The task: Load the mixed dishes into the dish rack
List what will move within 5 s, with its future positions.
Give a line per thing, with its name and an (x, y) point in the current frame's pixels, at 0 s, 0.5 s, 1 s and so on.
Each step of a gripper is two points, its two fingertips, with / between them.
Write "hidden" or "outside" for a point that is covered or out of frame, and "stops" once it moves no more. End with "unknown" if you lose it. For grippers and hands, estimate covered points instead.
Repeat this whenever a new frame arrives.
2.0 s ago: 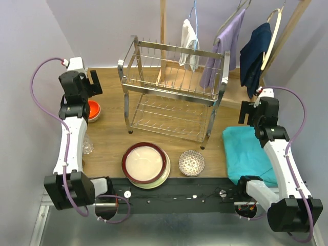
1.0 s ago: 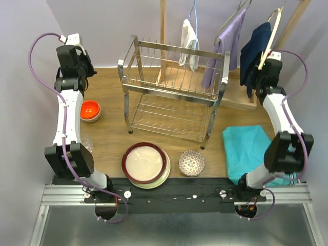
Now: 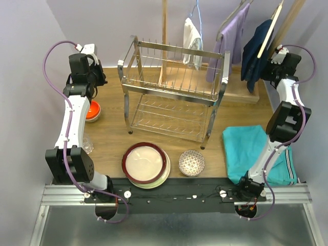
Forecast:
two-tier metal dish rack: (173, 91) (173, 91) (173, 91) (173, 91) (173, 91) (173, 91) (174, 90) (174, 90) (173, 90) (178, 89) (184, 89)
navy garment on cream hanger: (256, 53) (253, 48) (251, 44) (251, 45) (248, 50) (258, 52) (251, 50) (255, 51) (250, 50) stops
robot's left gripper: (104, 76)/(104, 76) (104, 81)/(104, 81) (104, 82)/(104, 82) (111, 81)/(111, 81) (91, 96)/(105, 95) (106, 115)/(118, 120) (125, 111)/(132, 116) (135, 113)/(135, 113) (132, 117)/(134, 118) (126, 122)/(132, 124) (127, 119)/(133, 121)
robot's right gripper: (257, 74)/(257, 74) (240, 79)/(240, 79) (245, 62)/(245, 62) (248, 57)/(248, 57) (238, 89)/(251, 89) (225, 125)/(237, 115) (222, 133)/(231, 120) (208, 126)/(216, 115) (207, 116)/(215, 111) (217, 110)/(223, 108) (224, 108)/(232, 107)

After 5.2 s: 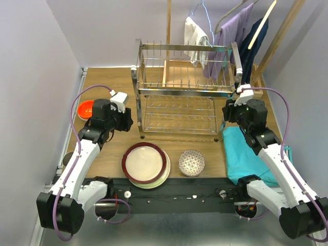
clear drinking glass: hidden (86, 144) (86, 144) (86, 144) hidden (86, 144) (87, 141) (88, 128) (115, 141) (129, 143) (134, 140)
robot's left gripper: (123, 119)/(132, 121) (88, 95)/(103, 97) (85, 107)/(96, 110) (81, 143)/(90, 147) (82, 149)/(90, 152) (84, 144)/(91, 148) (88, 143)/(88, 143) (93, 140)/(93, 140) (115, 155)/(115, 155) (126, 157)/(126, 157) (130, 151)/(130, 151)
robot's right gripper: (224, 108)/(232, 107) (216, 123)/(232, 116) (221, 125)/(236, 115) (228, 127)/(242, 115) (228, 129)/(240, 117) (229, 135)/(242, 122) (224, 124)/(236, 113) (210, 123)/(217, 114) (201, 136)/(206, 134) (191, 142)/(195, 143) (177, 147)/(180, 148)

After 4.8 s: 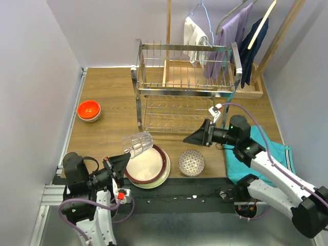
clear drinking glass: (138, 144) (128, 133) (110, 117) (22, 107) (3, 108) (7, 112) (38, 101) (81, 77) (83, 66) (103, 88) (121, 91)
robot's left gripper: (131, 155)/(131, 155) (128, 147)/(128, 147) (116, 131)/(116, 131) (30, 105)/(30, 105) (19, 105)/(19, 105) (35, 117)/(35, 117) (39, 89)/(39, 89) (89, 97)/(89, 97) (75, 67)/(75, 67) (107, 103)/(107, 103) (116, 92)/(116, 92)
robot's right gripper: (183, 140)/(187, 141) (176, 142)/(180, 144) (178, 141)/(185, 141) (181, 139)/(188, 140) (187, 131)/(196, 132) (192, 134)/(203, 131) (198, 134)/(210, 128) (202, 131)/(215, 125) (212, 125)/(225, 121) (219, 118)/(234, 113) (228, 121)/(243, 117)

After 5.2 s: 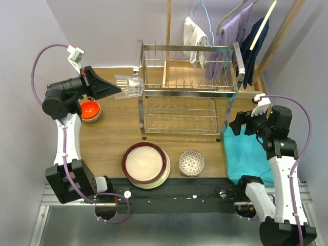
clear drinking glass: (128, 87) (130, 71) (133, 42) (133, 69) (155, 96) (173, 117) (185, 127) (197, 130) (209, 131) (215, 131) (216, 128)
robot's left gripper: (120, 87)/(120, 87) (118, 77)/(118, 77) (133, 46)/(133, 46) (138, 82)/(138, 82) (158, 108)/(158, 108) (166, 128)/(166, 128) (180, 140)/(180, 140) (191, 140)/(191, 140) (200, 143)/(200, 143) (207, 143)/(207, 143) (209, 138)/(209, 138)
robot's right gripper: (230, 123)/(246, 120) (232, 125)/(248, 121) (234, 124)/(250, 122) (234, 115)/(249, 114) (229, 112)/(242, 112) (226, 112)/(235, 110) (225, 113)/(227, 116) (222, 123)/(223, 129) (223, 119)/(223, 127) stops

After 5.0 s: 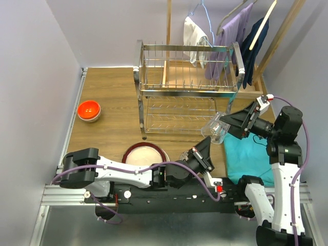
clear drinking glass: (216, 128) (215, 126) (215, 126) (216, 127) (217, 128) (220, 129) (221, 128) (223, 124) (225, 120) (227, 119) (228, 122)
robot's left gripper: (209, 138)/(209, 138) (208, 139)/(208, 139) (193, 151)/(192, 157) (179, 150)/(179, 157) (168, 133)/(170, 142) (144, 102)/(151, 111) (142, 100)/(149, 109) (140, 100)/(147, 109) (158, 99)/(169, 115) (188, 115)/(200, 135) (211, 118)/(218, 135)
robot's right gripper: (221, 117)/(221, 126) (220, 118)/(221, 125) (222, 118)/(224, 120) (220, 123)/(224, 123) (222, 119)/(227, 116) (223, 120)/(228, 111) (220, 131)/(225, 118) (221, 125)/(225, 113) (224, 122)/(229, 109) (226, 117)/(232, 106) (227, 121)/(234, 110)

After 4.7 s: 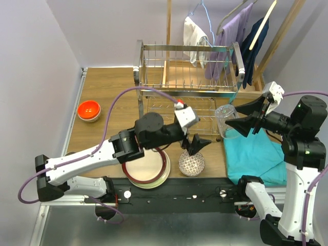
clear drinking glass: (228, 121) (228, 122) (229, 124) (228, 133) (227, 143) (223, 152) (218, 161) (221, 160) stops
robot's left gripper: (200, 120)/(210, 139) (216, 123)/(222, 139) (217, 123)/(223, 137) (197, 118)/(204, 135) (184, 116)/(191, 134) (174, 111)/(183, 128) (166, 110)/(176, 125) (165, 109)/(174, 124) (164, 107)/(173, 123) (143, 68)/(159, 90) (84, 58)/(111, 67)
robot's right gripper: (227, 119)/(233, 108) (227, 120)/(233, 110) (227, 118)/(234, 110) (225, 130)/(232, 122) (224, 140)/(229, 131) (225, 153)/(226, 142) (221, 166)/(220, 155) (224, 167)/(221, 152) (230, 144)/(229, 124) (261, 55)/(286, 40) (192, 41)/(210, 36)

